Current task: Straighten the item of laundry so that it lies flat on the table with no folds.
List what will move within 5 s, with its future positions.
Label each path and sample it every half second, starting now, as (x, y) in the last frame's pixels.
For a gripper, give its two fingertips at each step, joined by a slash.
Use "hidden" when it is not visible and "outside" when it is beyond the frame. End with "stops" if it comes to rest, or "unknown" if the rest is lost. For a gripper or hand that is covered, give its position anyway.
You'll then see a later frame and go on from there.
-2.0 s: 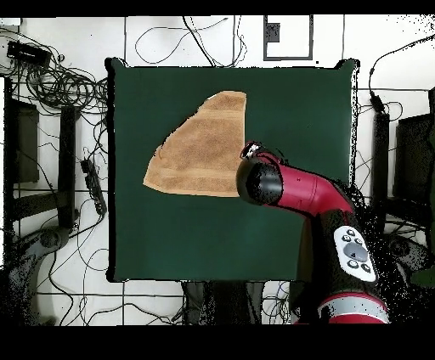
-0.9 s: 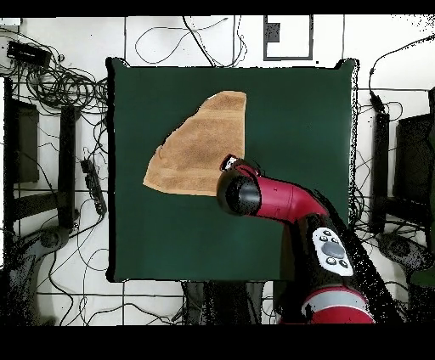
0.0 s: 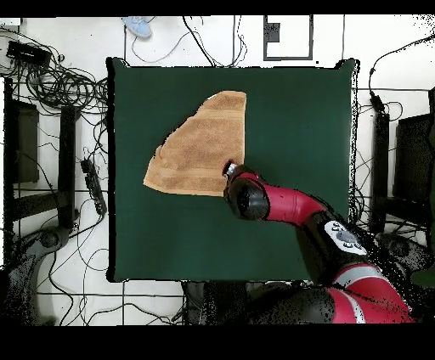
tan towel: (203, 151) (203, 151) (203, 151) (204, 152) (216, 160) (246, 176) (281, 189) (290, 198) (289, 204) (282, 197) (270, 182)
gripper: (233, 161)/(244, 167) (234, 162)/(243, 166) (240, 165)/(240, 165) (240, 165)/(240, 165) (250, 177)/(250, 177) (295, 196)/(295, 196) (328, 208)/(328, 208) (308, 213)/(308, 213) (296, 217)/(296, 217) (294, 188)/(294, 188) (275, 166)/(275, 166)

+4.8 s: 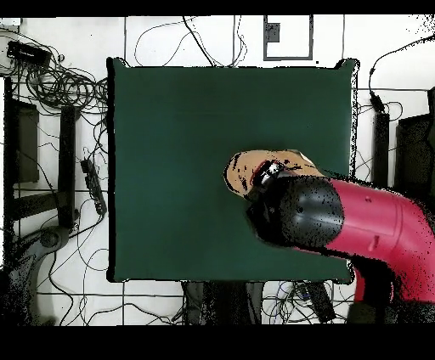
tan towel: (270, 182) hidden hidden hidden hidden (239, 120) stops
gripper: (286, 177)/(286, 177) (267, 158)/(267, 158) (263, 131)/(263, 131) (261, 111)/(261, 111) (260, 85)/(268, 90) (274, 59)/(294, 73) (276, 65)/(294, 79) (279, 79)/(295, 92) (287, 86)/(301, 98) (293, 86)/(305, 98) (282, 87)/(295, 98)

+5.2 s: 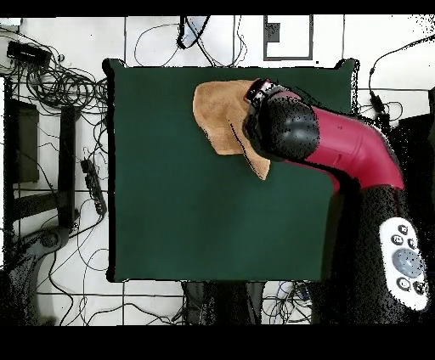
gripper: (268, 86)/(282, 96) (256, 85)/(269, 96) (260, 93)/(274, 102) (285, 106)/(298, 115) (276, 112)/(288, 120) (254, 115)/(267, 121) (245, 118)/(258, 124) (238, 119)/(250, 125) (219, 123)/(231, 129) (197, 124)/(209, 129) (191, 111)/(203, 117)

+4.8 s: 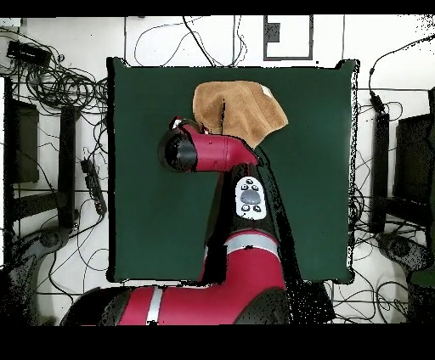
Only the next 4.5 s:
tan towel: (237, 121) (237, 121) (244, 121) stops
gripper: (189, 118)/(201, 124) (206, 101)/(218, 107) (229, 100)/(240, 107) (229, 100)/(241, 107) (226, 100)/(238, 108) (219, 98)/(231, 107) (220, 97)/(232, 106) (221, 107)/(233, 115) (220, 117)/(231, 125) (215, 121)/(225, 128)

